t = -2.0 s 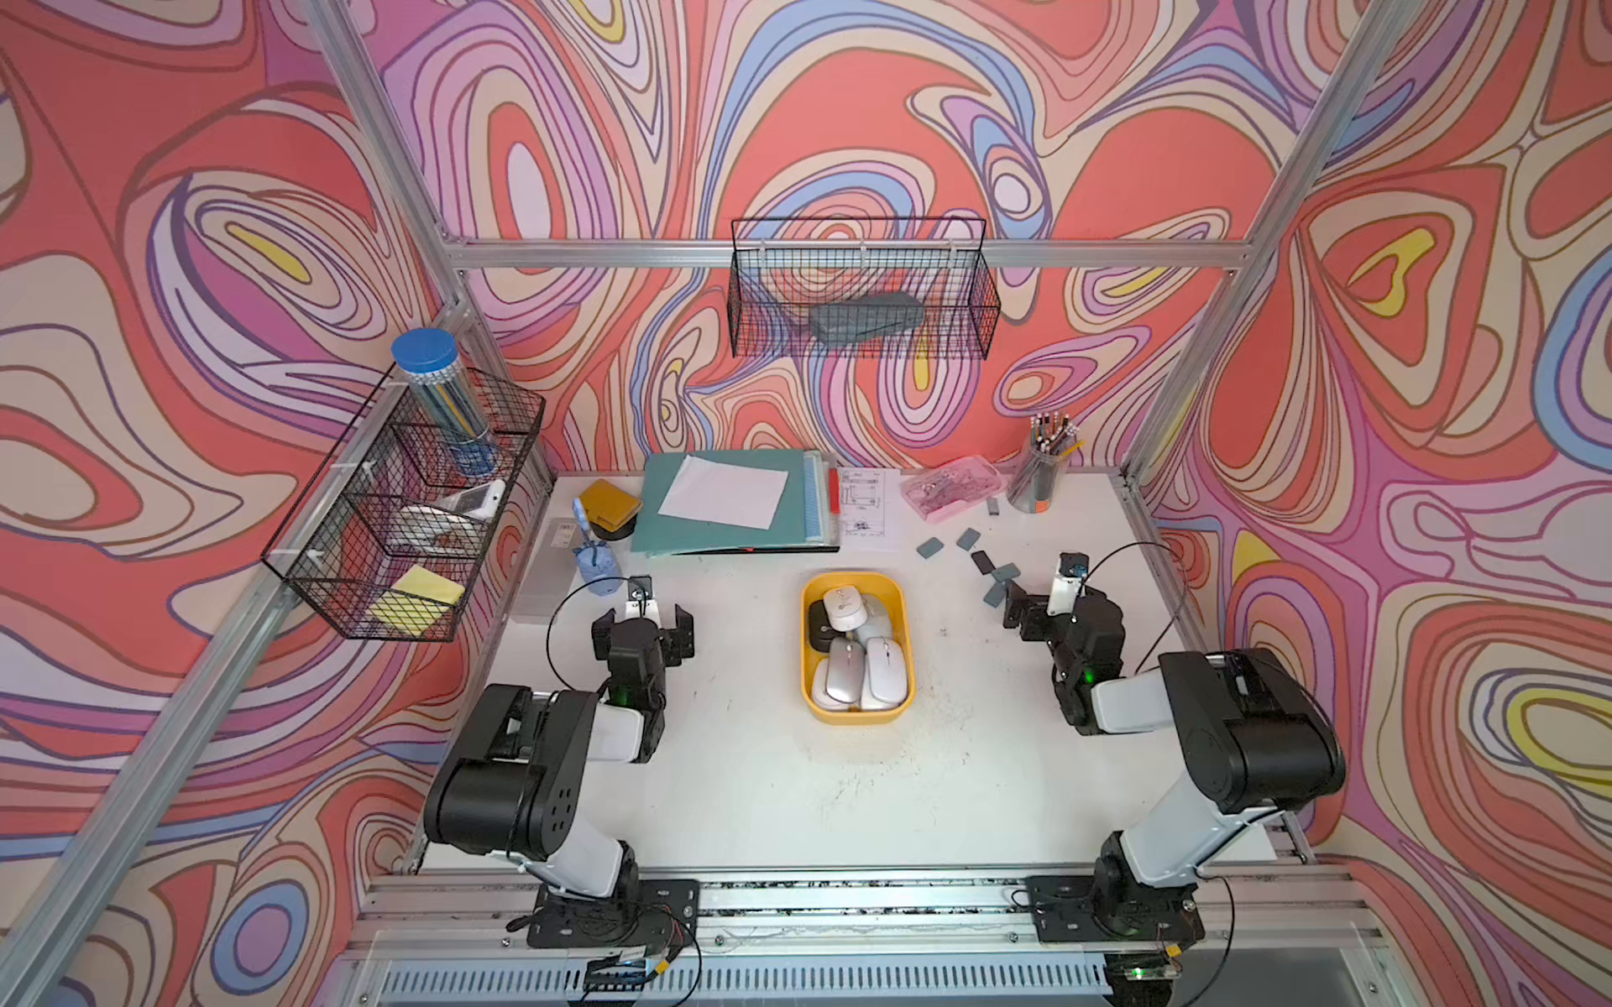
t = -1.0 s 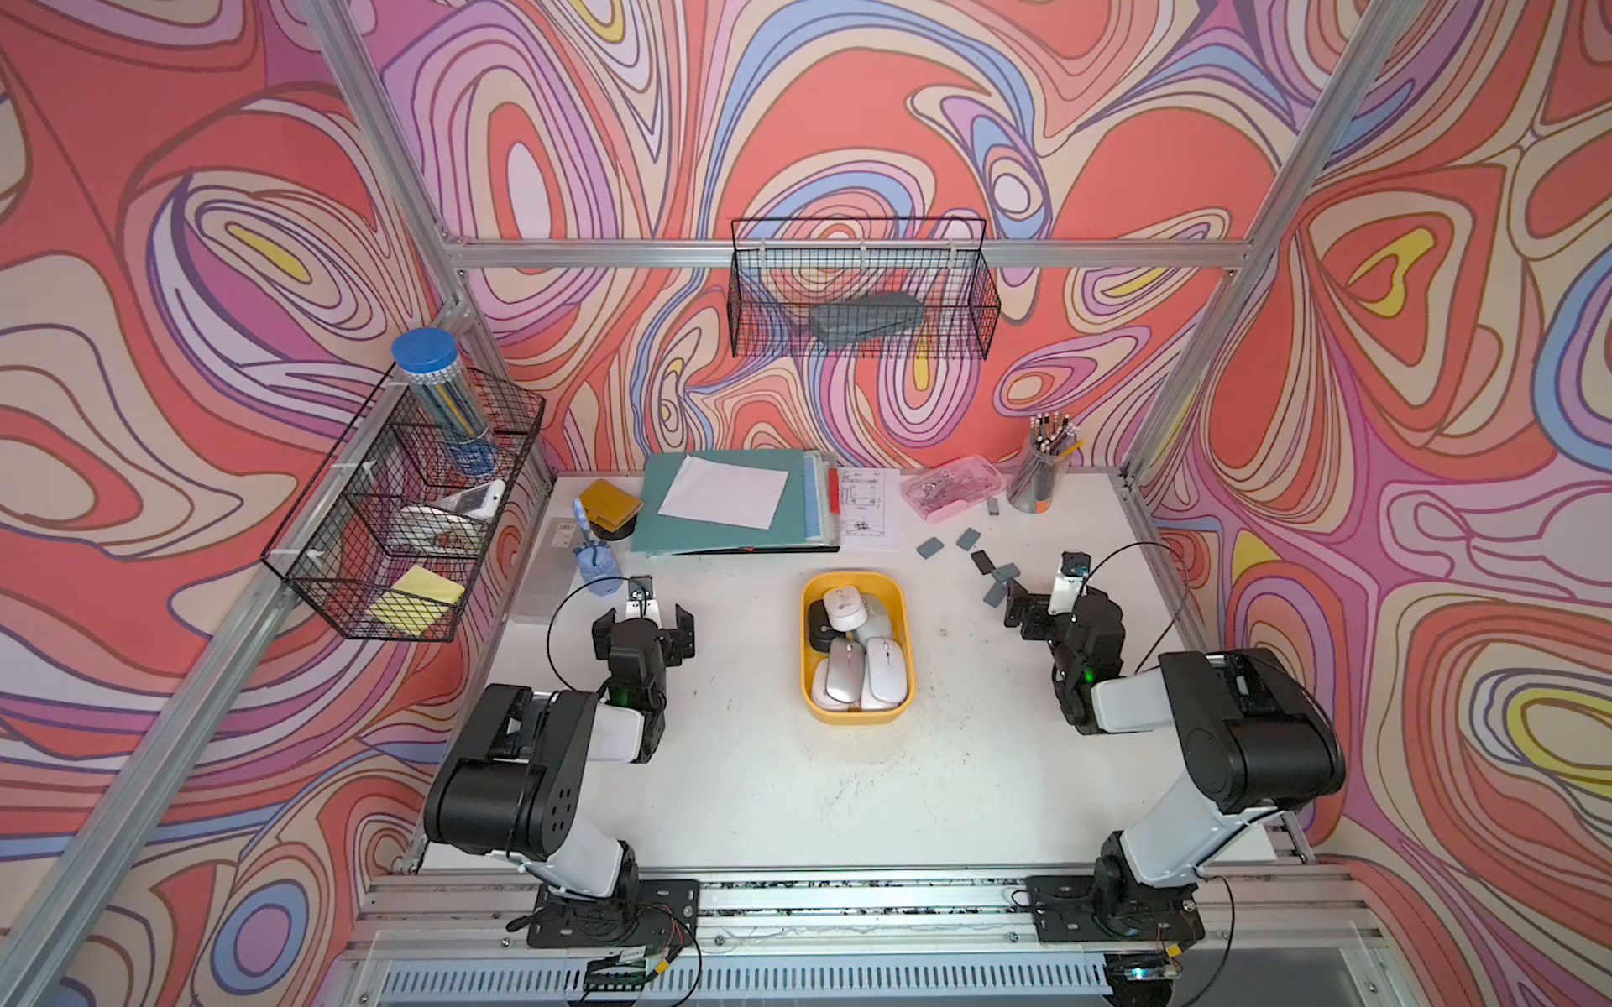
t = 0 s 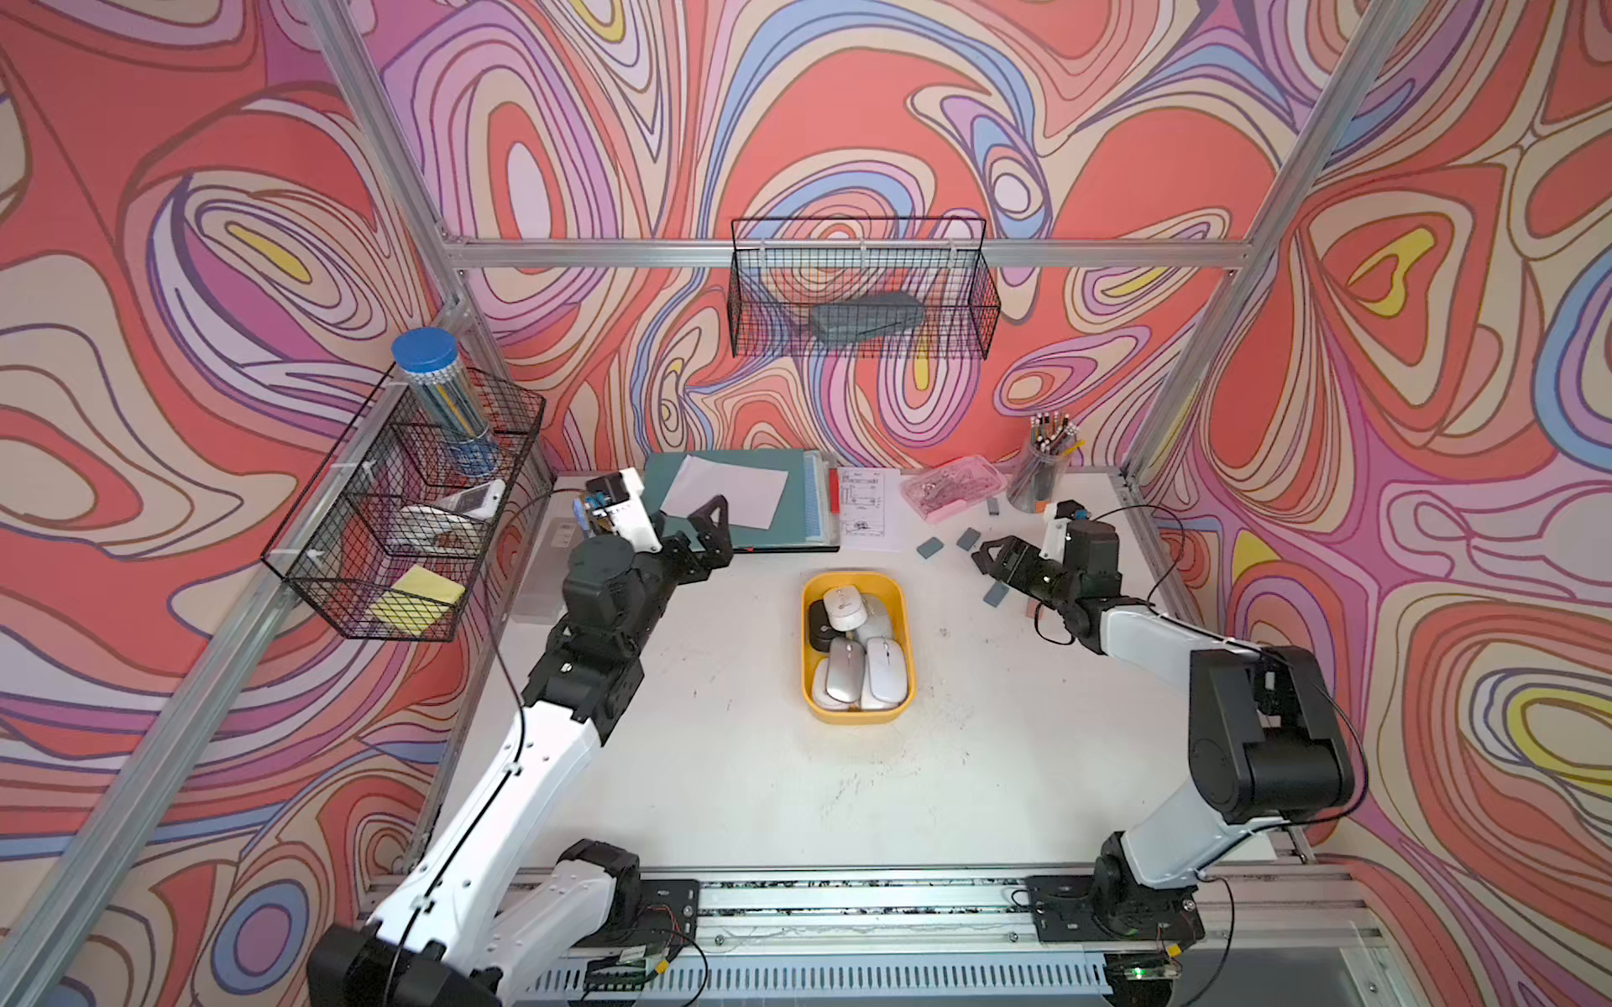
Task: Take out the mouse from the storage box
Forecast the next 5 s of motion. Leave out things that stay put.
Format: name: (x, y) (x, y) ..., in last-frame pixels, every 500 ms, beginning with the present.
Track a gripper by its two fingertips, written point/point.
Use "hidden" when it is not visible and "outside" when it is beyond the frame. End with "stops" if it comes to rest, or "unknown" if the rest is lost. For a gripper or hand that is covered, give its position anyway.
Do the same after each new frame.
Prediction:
small white mouse: (844, 607) (844, 607) (844, 607) (844, 607) (844, 607) (844, 607) (842, 609) (839, 611) (827, 607) (798, 618) (761, 641)
robot's left gripper: (666, 515)/(725, 501) (815, 506)/(816, 506) (835, 581)/(881, 575) (815, 609)/(870, 606) (821, 610)/(868, 604) (822, 611)/(868, 602) (826, 614)/(867, 606) (831, 614)/(862, 608) (828, 599)/(863, 596) (748, 617)/(785, 621) (720, 652)/(754, 656)

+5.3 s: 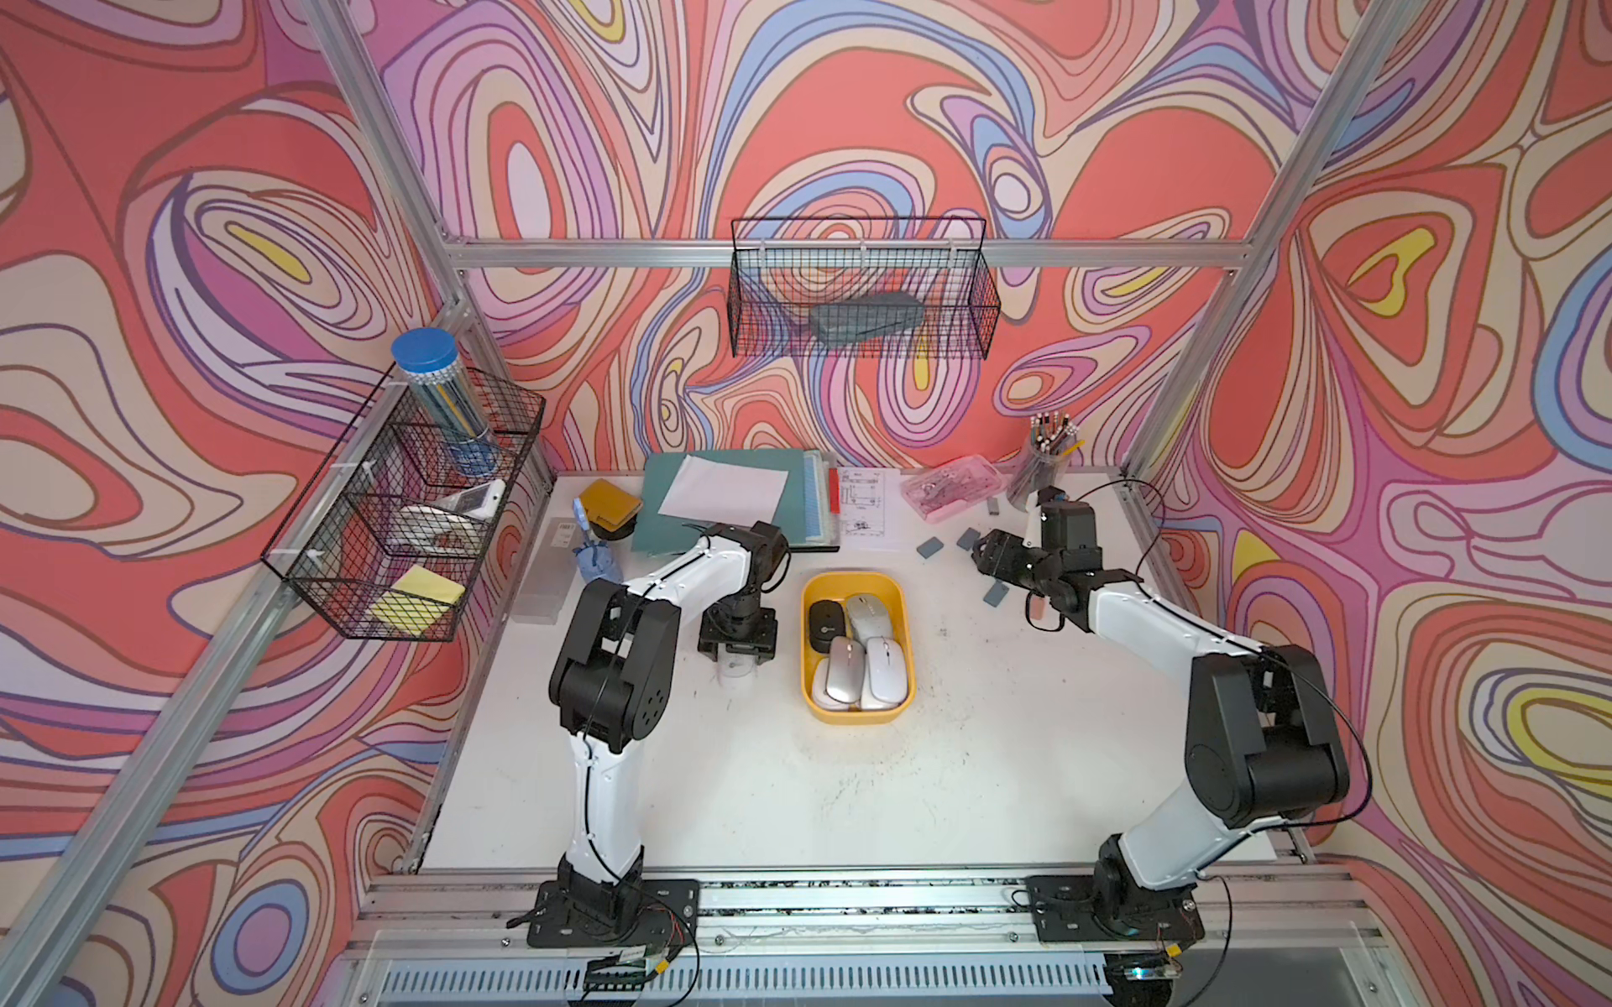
robot's left gripper: (718, 659)/(760, 663) (705, 651)/(760, 653) (686, 611)/(748, 605) (703, 618)/(762, 610) (713, 619)/(769, 611) (714, 617)/(771, 609) (717, 619)/(772, 611) (719, 619)/(773, 611) (719, 620)/(774, 612) (720, 621)/(773, 613) (785, 646)/(830, 652)
robot's right gripper: (976, 547)/(1012, 559) (914, 543)/(952, 551) (823, 667)/(867, 669) (822, 676)/(866, 684) (812, 666)/(860, 678) (818, 637)/(866, 657) (819, 649)/(864, 676) (818, 656)/(857, 679) (822, 648)/(862, 664) (824, 594)/(862, 608) (904, 568)/(948, 588)

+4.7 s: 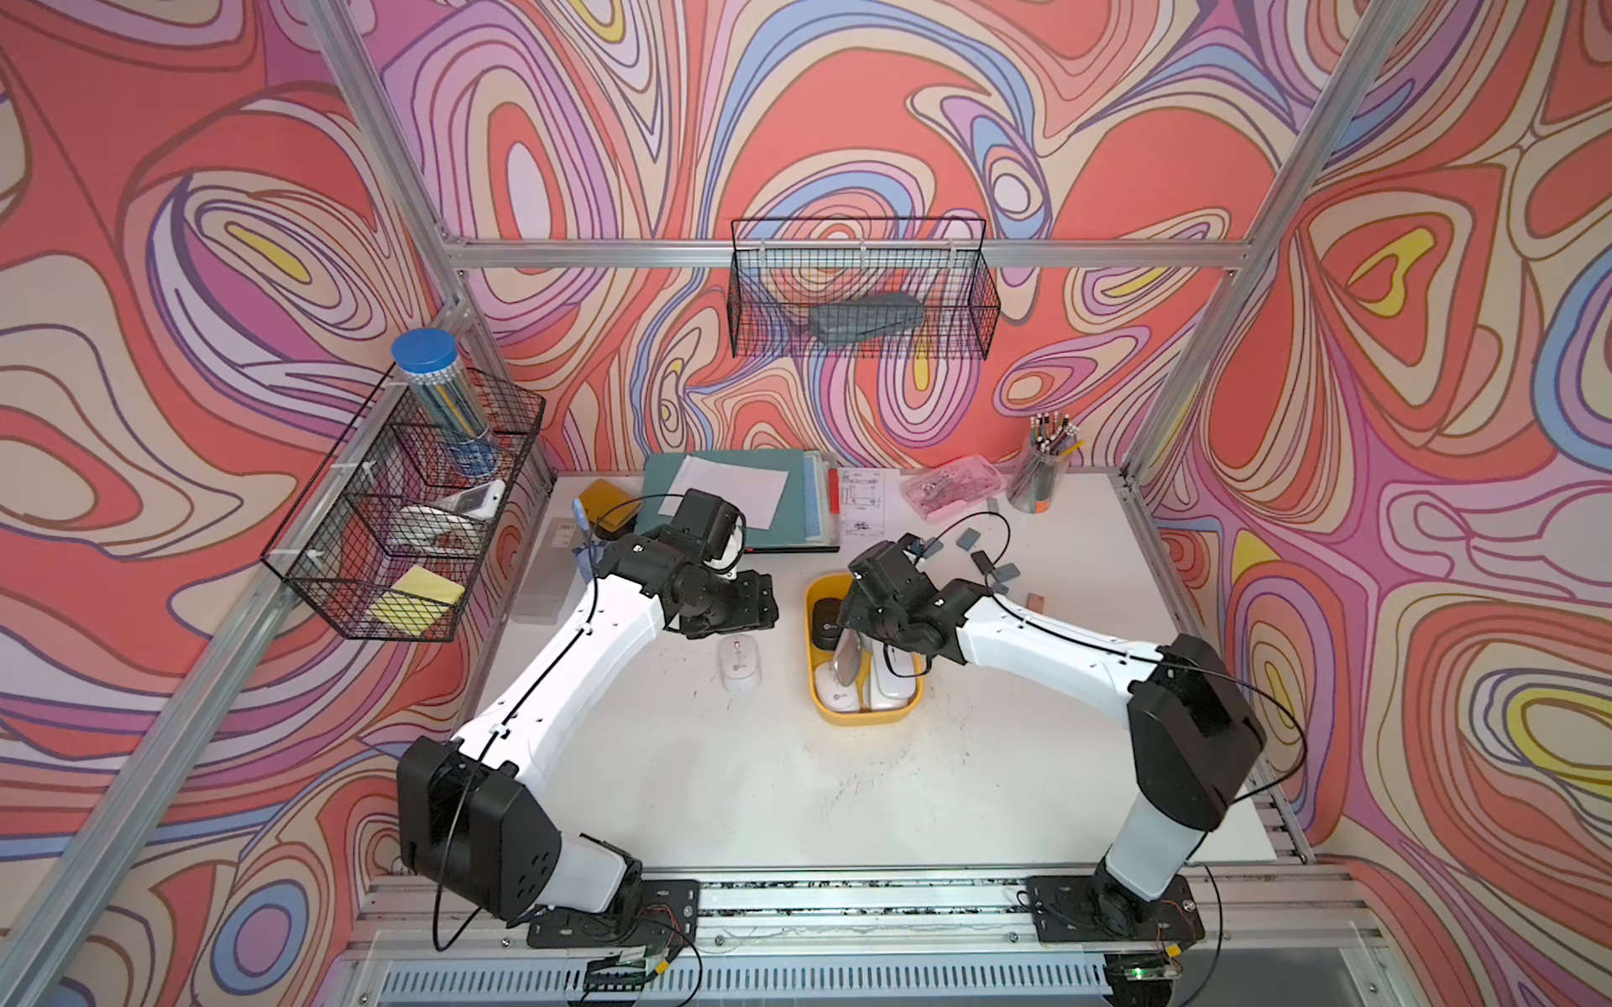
silver mouse: (849, 655) (847, 655) (846, 655) (846, 655) (850, 645) (861, 626) (870, 617) (872, 617) (873, 617) hidden hidden
robot's left gripper: (729, 622)/(777, 615) (808, 645)/(853, 652) (833, 645)/(871, 652) (831, 660)/(864, 666) (846, 661)/(859, 662) (866, 623)/(880, 622) (887, 619)/(898, 614) (870, 639)/(902, 625) (857, 605)/(893, 600) (863, 667)/(903, 670) (870, 681)/(911, 681)
robot's right gripper: (845, 604)/(884, 620) (952, 563)/(997, 586) (980, 583)/(1027, 603) (981, 590)/(1028, 610) (980, 591)/(1027, 610) (980, 591)/(1028, 610) (989, 592)/(1037, 611) (989, 592)/(1037, 611) (987, 596)/(1035, 614) (989, 598)/(1040, 615) (999, 605)/(1054, 622)

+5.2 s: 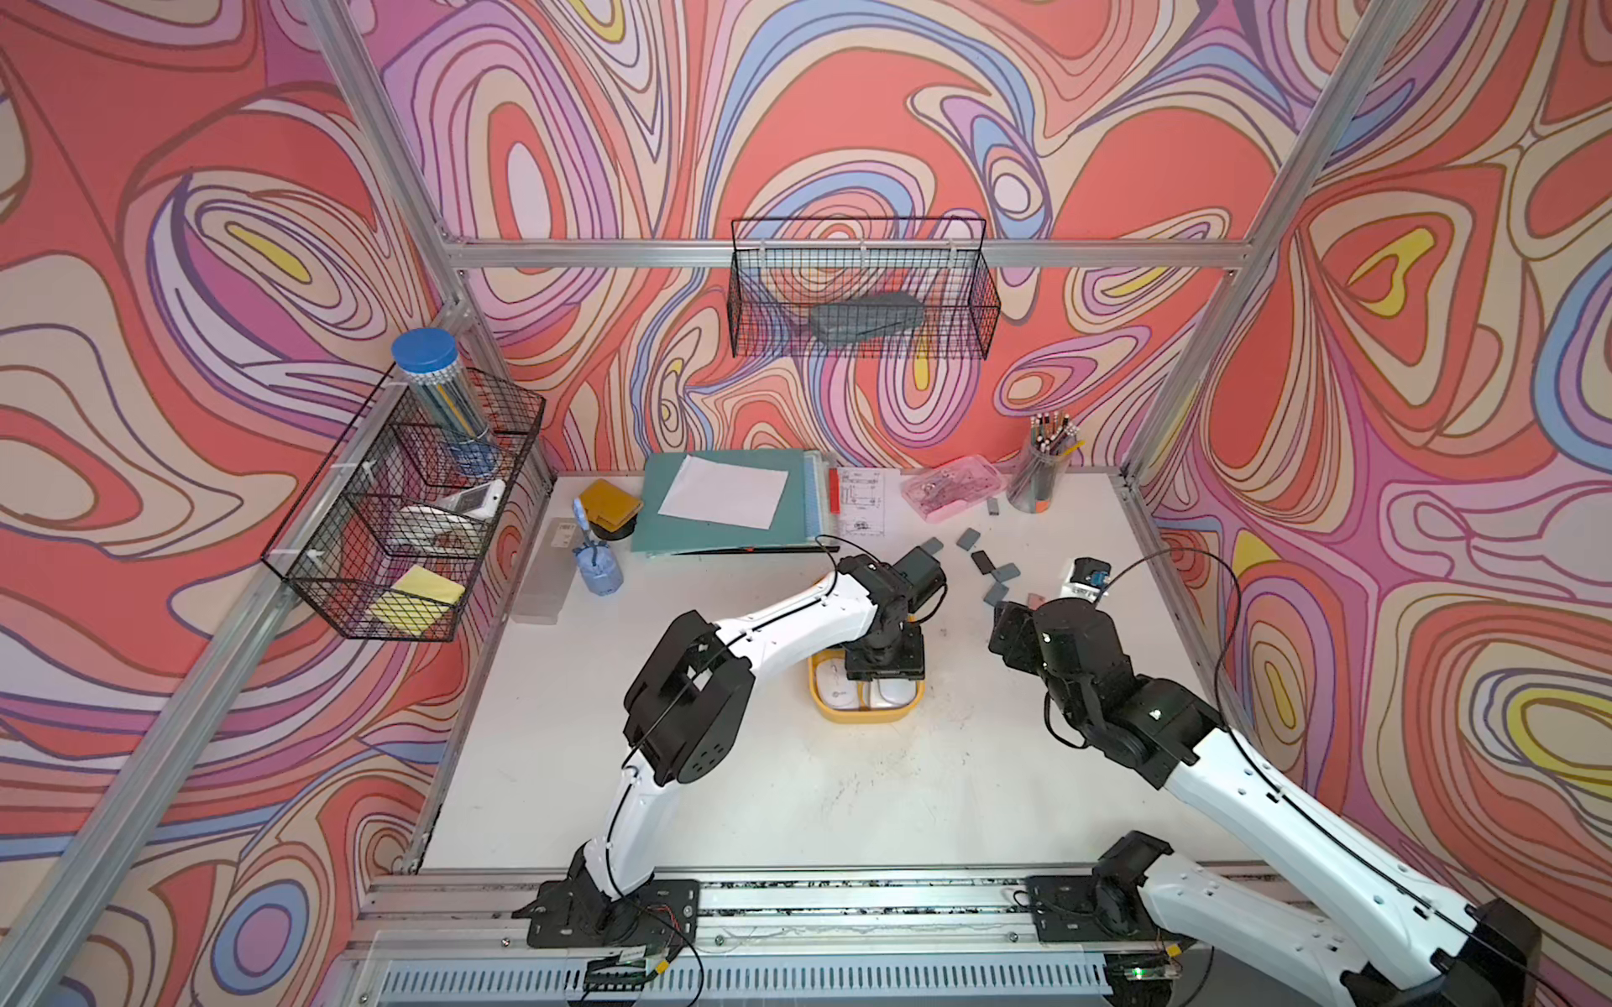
small white mouse: (836, 685) (824, 681) (811, 677) (803, 675) (803, 675) (804, 676) (813, 678) (826, 677) (832, 670) (837, 661) (839, 657)
robot's left gripper: (872, 679)/(913, 678) (876, 673)/(906, 674) (849, 678)/(876, 678) (824, 650)/(869, 654) (793, 652)/(834, 662) (786, 679)/(827, 687) (801, 691)/(835, 692) (825, 699)/(856, 696) (825, 677)/(849, 678) (810, 640)/(854, 643) (821, 635)/(866, 647)

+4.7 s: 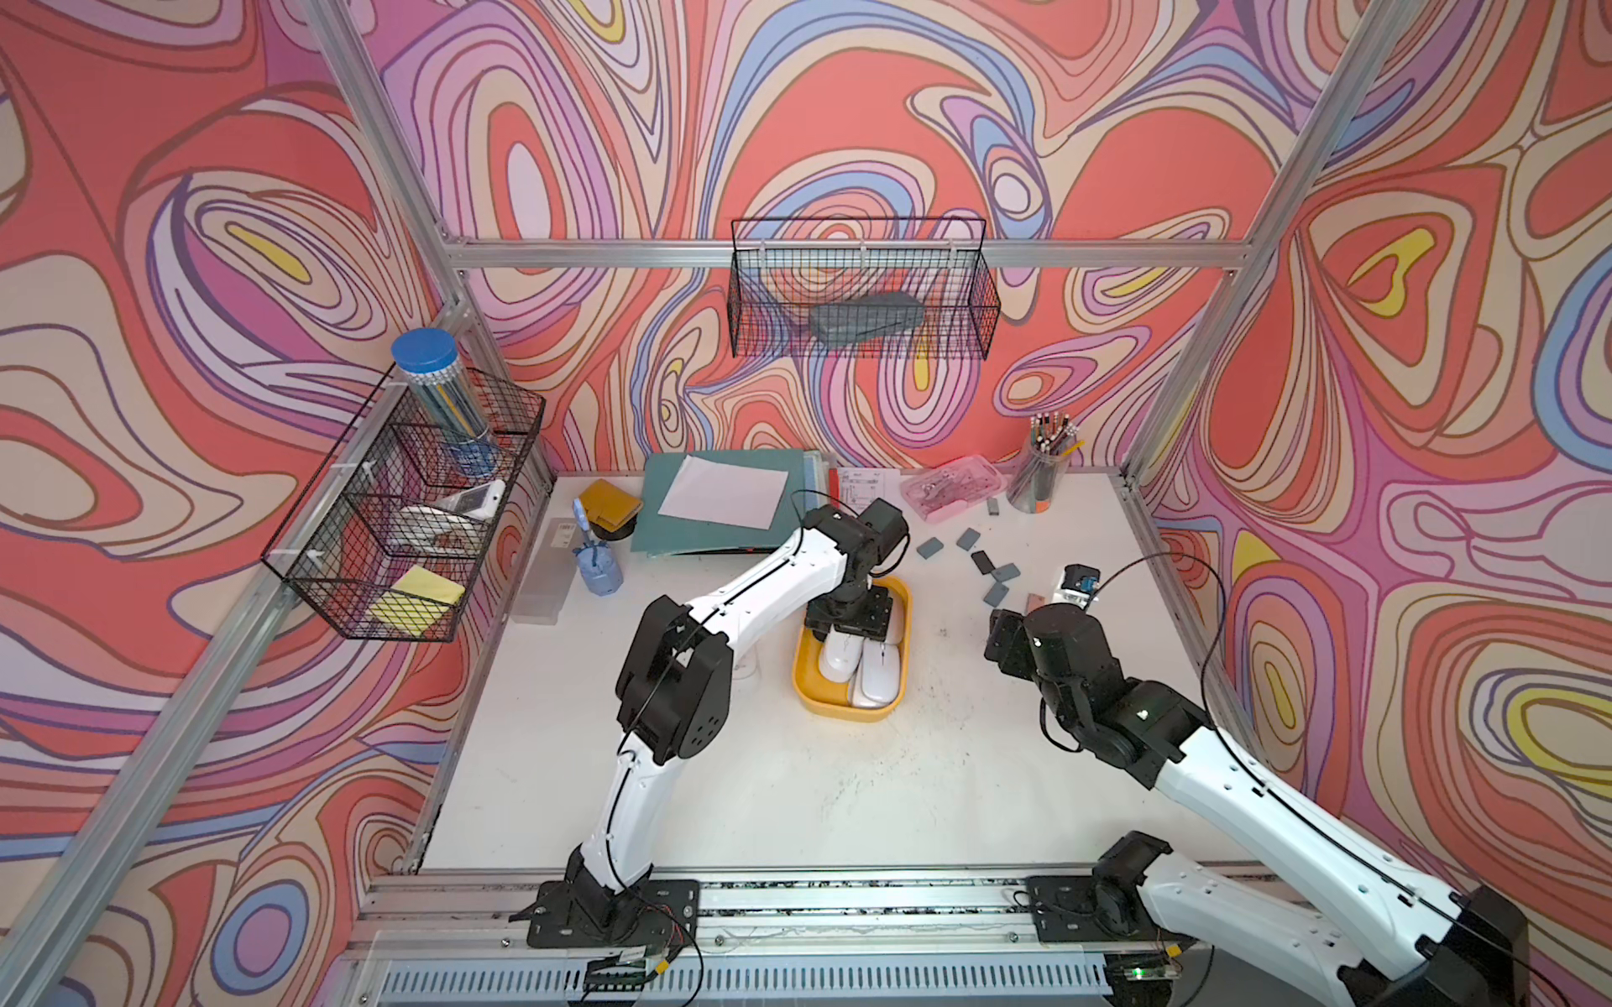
small white mouse: (839, 657) (839, 658) (839, 661) (835, 659) (853, 655) (840, 621) (853, 605) stops
robot's left gripper: (829, 630)/(874, 638) (820, 631)/(868, 647) (823, 633)/(869, 646) (819, 648)/(858, 661) (851, 643)/(868, 647) (846, 609)/(861, 604) (852, 591)/(891, 581) (824, 543)/(877, 539) (822, 604)/(873, 615) (830, 607)/(877, 612) (839, 608)/(880, 611)

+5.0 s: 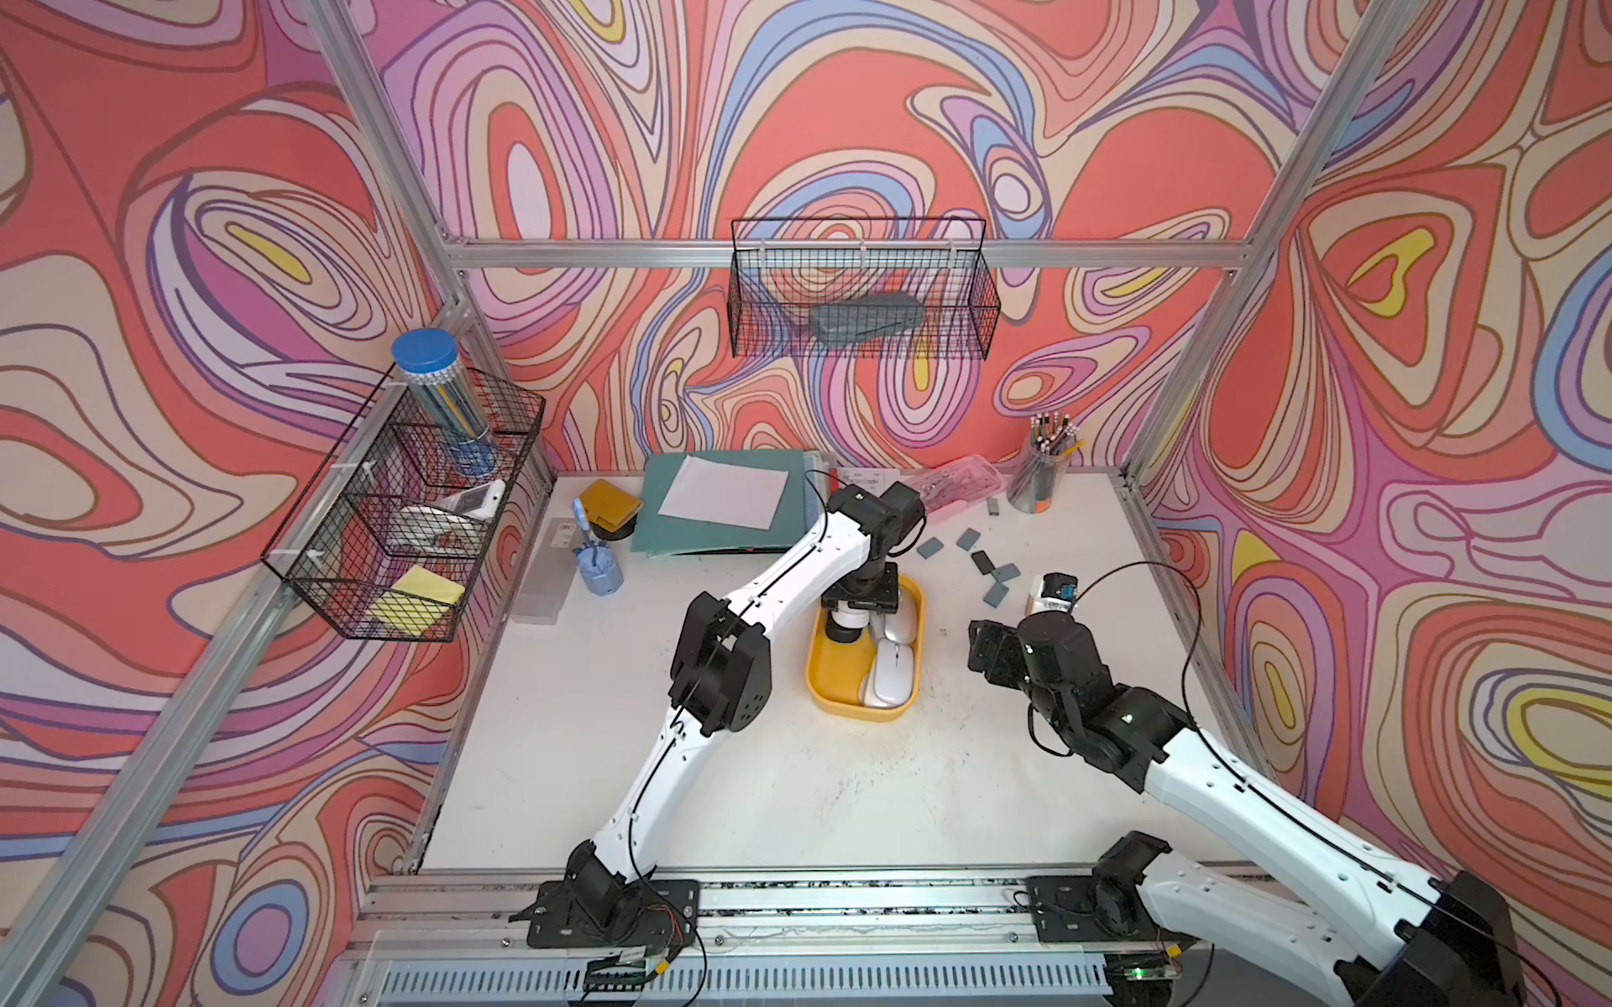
small white mouse: (849, 604) (849, 604) (849, 604) (849, 604) (849, 607) (846, 602) (797, 592) (790, 601) (781, 617) stops
robot's left gripper: (838, 608)/(879, 611) (835, 604)/(880, 607) (832, 606)/(875, 609) (833, 609)/(870, 612) (835, 610)/(871, 613) (841, 601)/(878, 605) (787, 585)/(825, 587) (775, 607)/(810, 606) (758, 632)/(803, 631) (748, 606)/(807, 603) (717, 548)/(786, 546)
robot's right gripper: (974, 626)/(1030, 639) (974, 626)/(1030, 639) (973, 627)/(1029, 640) (974, 629)/(1030, 641) (975, 628)/(1031, 641) (975, 628)/(1031, 641) (975, 629)/(1031, 642) (975, 629)/(1031, 642) (975, 633)/(1030, 646) (966, 614)/(1022, 627) (885, 600)/(940, 605)

